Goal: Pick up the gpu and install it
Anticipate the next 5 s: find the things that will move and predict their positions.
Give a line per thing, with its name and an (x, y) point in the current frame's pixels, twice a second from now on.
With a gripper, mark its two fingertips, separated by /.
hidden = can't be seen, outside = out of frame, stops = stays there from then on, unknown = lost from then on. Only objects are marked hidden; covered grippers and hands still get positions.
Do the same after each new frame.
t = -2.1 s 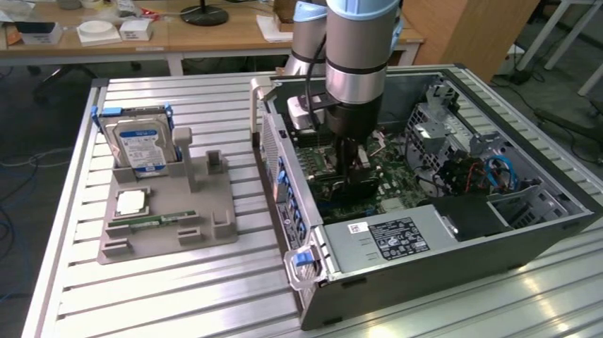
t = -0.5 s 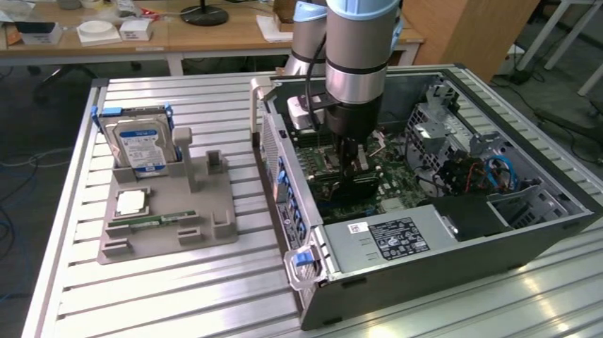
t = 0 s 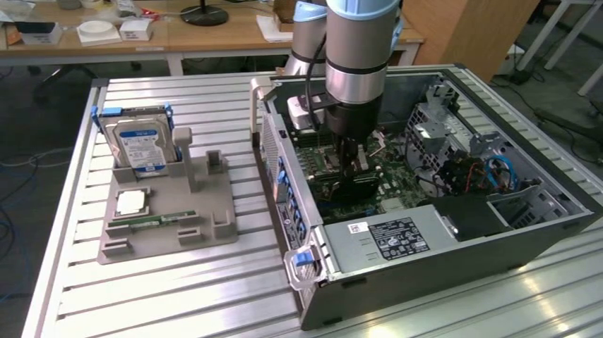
gripper: (346, 182)/(346, 182) (346, 182)/(346, 182) (346, 178)/(346, 178) (344, 176)/(344, 176) (335, 177)/(335, 177) (330, 177)/(330, 177) (328, 173)/(328, 173) (320, 174)/(320, 174) (311, 174)/(311, 174) (304, 173)/(304, 173) (304, 173)/(304, 173)

